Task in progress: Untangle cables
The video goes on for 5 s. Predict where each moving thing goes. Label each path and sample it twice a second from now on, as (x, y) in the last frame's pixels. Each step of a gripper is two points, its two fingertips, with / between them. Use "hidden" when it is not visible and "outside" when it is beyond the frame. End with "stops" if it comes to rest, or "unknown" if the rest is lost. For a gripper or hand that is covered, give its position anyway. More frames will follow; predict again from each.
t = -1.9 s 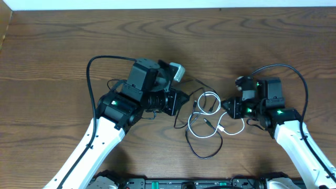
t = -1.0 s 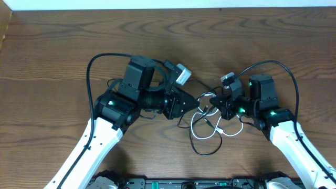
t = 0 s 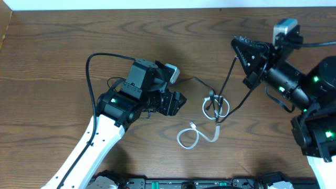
white cable: (207, 121) (213, 118) (213, 117) (214, 116) (214, 115) (214, 115) (213, 114) stops
thick black cable: (231, 87) (239, 79) (244, 76) (249, 73) (249, 72) (247, 71) (247, 67) (247, 62) stops
robot's left gripper: (173, 93)/(186, 101) (184, 101)/(196, 110) (190, 97)/(205, 105) (206, 94)/(219, 96) (207, 99)/(220, 93) (193, 107)/(211, 109) (204, 112)/(218, 128) (203, 96)/(221, 108) (181, 94)/(205, 101) (180, 99)/(201, 109) (208, 107)/(225, 121)
robot's right gripper: (234, 41)/(234, 41) (242, 28)/(242, 28) (244, 21)/(244, 21) (250, 13)/(250, 13) (250, 13)/(250, 13) (252, 17)/(252, 17) (257, 17)/(257, 17) (258, 17)/(258, 17) stops

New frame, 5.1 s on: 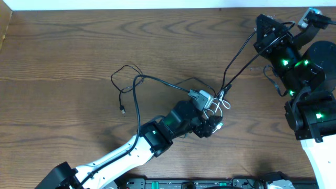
white cable: (213, 112) (213, 112) (212, 112) (202, 112) (179, 114) (153, 117) (145, 118) (146, 119) (146, 119) (152, 115) (161, 110)
thick black cable: (248, 60) (245, 62) (243, 63) (243, 73) (266, 83) (302, 95) (304, 98) (306, 83) (315, 82) (313, 91) (313, 91)
robot's left gripper: (210, 109)/(222, 119) (211, 105)/(222, 114) (217, 108)/(219, 110) (196, 114)/(197, 114) (145, 105)/(145, 105) (123, 100)/(124, 99) (140, 103)/(141, 103) (144, 105)/(144, 105) (144, 105)/(144, 105) (150, 93)/(151, 93) (171, 100)/(172, 100)
robot's right gripper: (260, 18)/(260, 18) (255, 21)/(255, 21) (252, 22)/(252, 22) (258, 51)/(258, 51) (317, 75)/(317, 75) outside outside outside outside (302, 59)/(324, 73) (239, 78)/(258, 74)

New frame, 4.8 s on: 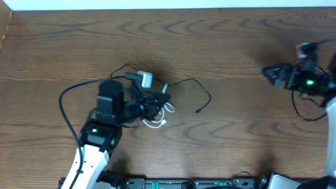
white cable: (159, 110) (163, 109) (181, 103) (182, 102) (182, 102) (182, 100) (181, 100) (182, 100) (208, 82) (275, 72) (318, 85)
robot's left gripper: (170, 97)/(170, 98) (170, 92)/(171, 92) (185, 87)/(186, 88) (192, 85)/(192, 86) (193, 82)/(193, 83) (193, 82)/(193, 83) (193, 82)/(193, 82) (193, 81)/(193, 82) (173, 88)/(184, 92) (154, 89)/(168, 92) (153, 89)/(167, 92)
robot's right gripper: (260, 71)/(278, 74) (218, 88)/(235, 78) (199, 101)/(212, 84) (197, 96)/(201, 88) (191, 97)/(194, 91) (190, 94)/(193, 87) (190, 93)/(192, 87) (189, 92)/(189, 92) (223, 73)/(223, 73) (303, 58)/(303, 58) outside

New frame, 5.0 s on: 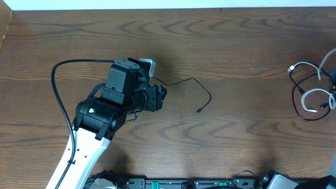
white cable: (318, 85) (313, 100) stops
thin black cable: (156, 86) (156, 86) (156, 86) (156, 86) (156, 86) (156, 86) (156, 86) (159, 84) (179, 86) (195, 91) (202, 97)
robot's left gripper: (153, 89)/(167, 92) (153, 89)/(167, 92) (145, 88)/(162, 91) (127, 73)/(144, 71) (132, 74)/(148, 72) (135, 69)/(150, 67) (137, 70)/(151, 69) (144, 66)/(145, 66) (163, 58)/(164, 58) (195, 69)/(195, 70) (198, 79)/(199, 80)
robot's right gripper: outside outside (295, 66)/(307, 77) (259, 77)/(274, 84) (257, 81)/(272, 87) (256, 85)/(272, 91) (256, 85)/(272, 92) (256, 86)/(272, 92) (256, 86)/(272, 92) (231, 93)/(247, 91) (200, 94)/(214, 83)

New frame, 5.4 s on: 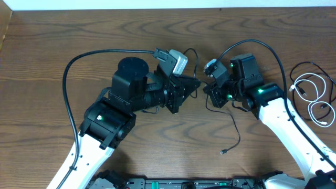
thin black cable: (207, 102) (213, 99) (219, 98) (219, 100) (218, 99) (216, 99) (217, 98) (216, 100) (215, 102) stops
robot's left gripper: (198, 84)/(199, 85) (171, 97)/(172, 97) (160, 100)/(161, 100) (162, 96)/(163, 96) (167, 89)/(168, 90) (168, 90)/(169, 90) (171, 90)/(172, 90) (168, 92)/(169, 92) (169, 97)/(170, 98) stops
robot's right gripper: (205, 89)/(205, 89) (243, 80)/(243, 80) (281, 77)/(281, 77) (256, 77)/(261, 78) (225, 93)/(236, 102) (215, 99)/(223, 112) (213, 91)/(219, 103) (214, 102)/(214, 102) (210, 100)/(216, 105) (206, 102)/(213, 107) (208, 106)/(208, 106)

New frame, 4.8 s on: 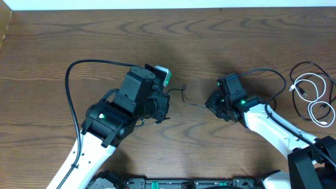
thin black cable: (215, 102) (213, 103) (218, 97) (267, 72) (303, 66) (309, 70) (315, 75) (297, 81) (303, 87) stops
robot's left gripper: (169, 97)/(170, 98) (169, 97)/(170, 98) (172, 93)/(176, 95) (171, 91)/(187, 100) (171, 93)/(187, 101) (170, 94)/(186, 102) (170, 94)/(186, 102) (170, 94)/(186, 103) (170, 95)/(185, 103) (160, 87)/(177, 94) (136, 91)/(156, 91)
robot's right gripper: (208, 104)/(210, 106) (208, 106)/(208, 106) (234, 86)/(234, 86) (307, 37)/(307, 37) outside outside outside outside (326, 61)/outside (276, 52)/(292, 59) (233, 78)/(254, 79)

